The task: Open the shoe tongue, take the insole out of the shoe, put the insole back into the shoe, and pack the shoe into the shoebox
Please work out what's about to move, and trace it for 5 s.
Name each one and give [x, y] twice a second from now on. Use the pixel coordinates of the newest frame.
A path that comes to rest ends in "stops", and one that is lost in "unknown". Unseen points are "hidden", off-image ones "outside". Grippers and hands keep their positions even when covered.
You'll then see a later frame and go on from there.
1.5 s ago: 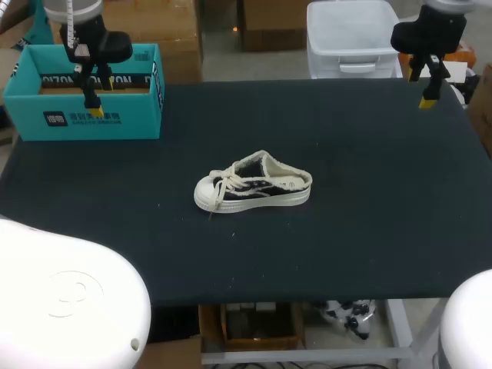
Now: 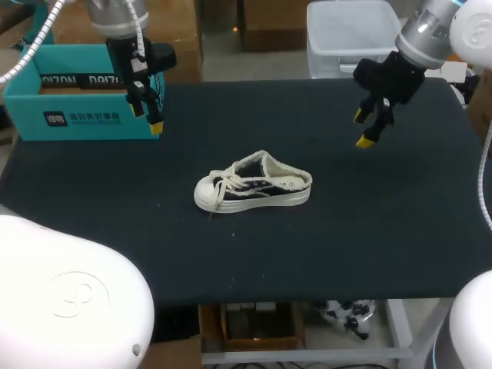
robot's left gripper: [148, 118] [170, 128] [190, 141] [204, 148] [214, 152] [218, 154] [219, 155] [221, 153] [232, 154] [250, 158] [258, 162]
robot's right gripper: [361, 129] [348, 141] [326, 165] [314, 176] [312, 180] [304, 184] [296, 186] [292, 187] stops

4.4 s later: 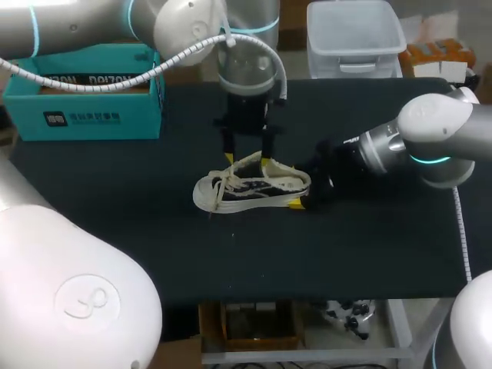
robot's left gripper: [247, 157] [259, 161] [255, 162] [231, 159] [205, 165] [206, 165] [229, 145] [240, 150] [255, 155] [260, 168] [256, 189]

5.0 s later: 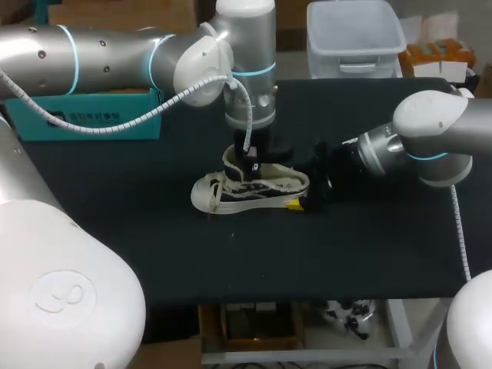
blue and white insole: [251, 190] [252, 191] [252, 191] [252, 191] [252, 191] [253, 190] [254, 188] [254, 186] [260, 182] [270, 174] [277, 162]
robot's left gripper: [256, 189] [254, 195] [256, 198] [256, 196] [257, 193] [259, 188] [260, 180] [261, 179] [267, 167] [269, 164] [278, 146]

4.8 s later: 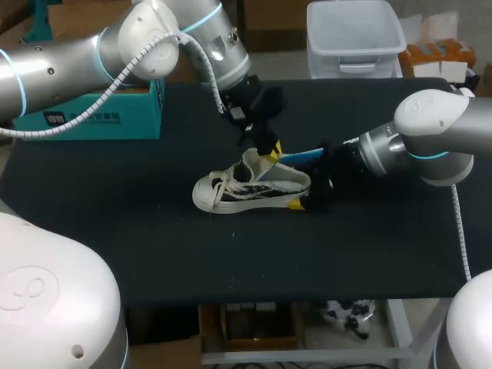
blue and white insole: [275, 168] [281, 154] [278, 143] [252, 141] [209, 149] [178, 157] [169, 163] [167, 163] [182, 145] [202, 127] [210, 123]
robot's left gripper: [276, 153] [280, 138] [286, 126] [241, 121] [197, 133] [170, 145] [163, 150] [161, 151] [176, 132] [200, 110] [208, 106]
robot's right gripper: [291, 190] [295, 190] [321, 185] [316, 152] [287, 148] [267, 155] [265, 162] [261, 162] [263, 158] [257, 164] [257, 173]

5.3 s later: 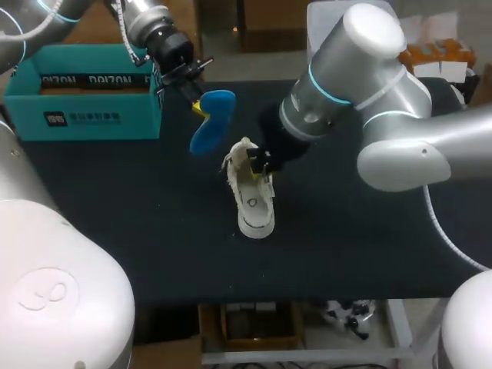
blue and white insole: [213, 122] [213, 127] [213, 135] [215, 143] [223, 145] [227, 142] [231, 137] [235, 142] [242, 163] [250, 181] [252, 187]
robot's left gripper: [210, 107] [211, 112] [210, 116] [209, 129] [218, 128] [221, 127] [224, 121] [231, 124] [235, 146] [250, 169] [251, 173]
robot's right gripper: [264, 172] [280, 174] [287, 174] [297, 170] [302, 167] [303, 172] [306, 173] [301, 169] [293, 184] [283, 185] [284, 188]

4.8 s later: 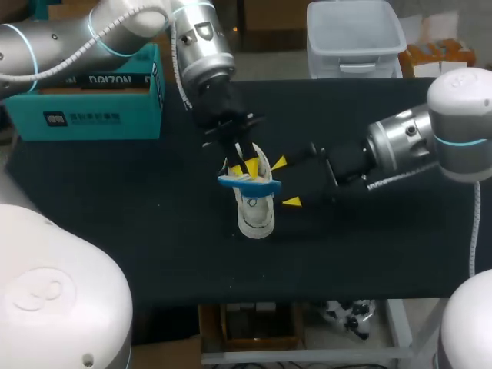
blue and white insole: [251, 186] [254, 188] [256, 189] [259, 191] [262, 201] [265, 207] [267, 208] [264, 208] [258, 208] [254, 208] [253, 206]
robot's left gripper: [250, 172] [254, 175] [255, 178] [256, 181] [239, 157] [227, 135] [212, 132] [213, 131] [205, 157] [211, 165] [210, 169]
robot's right gripper: [284, 188] [283, 189] [281, 188] [279, 188] [279, 192] [280, 197] [283, 200] [283, 197] [276, 193] [269, 198] [269, 198]

